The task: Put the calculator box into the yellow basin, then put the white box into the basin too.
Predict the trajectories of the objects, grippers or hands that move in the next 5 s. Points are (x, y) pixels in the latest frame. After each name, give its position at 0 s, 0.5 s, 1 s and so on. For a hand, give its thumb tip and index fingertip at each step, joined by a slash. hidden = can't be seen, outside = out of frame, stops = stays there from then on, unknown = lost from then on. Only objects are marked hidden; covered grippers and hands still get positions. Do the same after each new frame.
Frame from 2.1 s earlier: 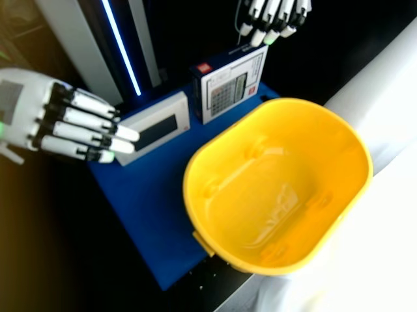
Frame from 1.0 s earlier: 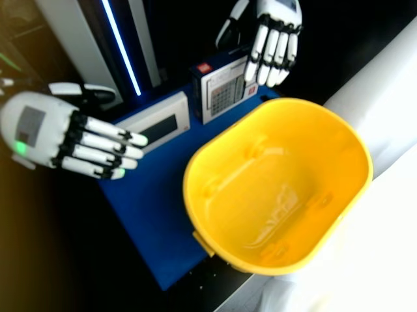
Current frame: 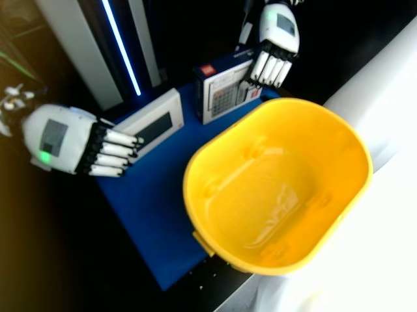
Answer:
calculator box: (232, 84) (230, 54) (237, 13) (251, 41) (267, 86) (278, 127) (268, 151) (268, 179) stops
white box with dark rectangle: (144, 127) (148, 125) (148, 128) (149, 128) (151, 128) (152, 128) (152, 127) (156, 123) (157, 108) (152, 88) (150, 71)
left robot hand: (119, 127)/(143, 141) (119, 122)/(145, 135) (120, 123)/(145, 136) (122, 123)/(147, 137) (124, 124)/(149, 137) (126, 124)/(151, 138) (126, 124)/(152, 138) (129, 120)/(154, 134) (125, 109)/(151, 121) (115, 87)/(140, 99) (103, 67)/(129, 80)
right robot hand: (235, 55)/(242, 86) (245, 23)/(247, 54) outside outside outside (296, 76)/(319, 122) (281, 108)/(352, 148) (287, 90)/(370, 128) (308, 66)/(390, 92) outside outside

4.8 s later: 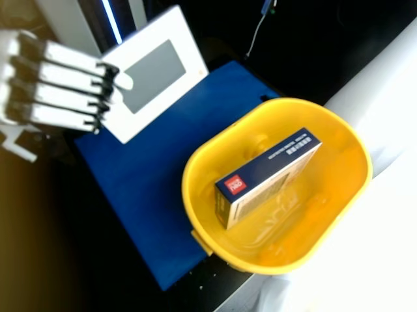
calculator box: (267, 177) (267, 177) (267, 177) (267, 177) (267, 177) (264, 175) (250, 165) stops
white box with dark rectangle: (150, 75) (150, 65) (198, 82) (248, 102) (264, 128) (268, 166) (265, 210) stops
left robot hand: (108, 72)/(132, 84) (96, 60)/(124, 73) (142, 81)/(176, 94) (192, 103)/(229, 118) (223, 109)/(262, 120) (339, 55)/(414, 6) (339, 36)/(416, 0) (192, 57)/(234, 3) (139, 28)/(165, 1) (127, 29)/(128, 10) (130, 44)/(132, 1)
right robot hand: outside outside outside (401, 64)/(416, 72) (397, 61)/(416, 72) (390, 60)/(416, 72) (397, 49)/(416, 62) outside outside outside outside

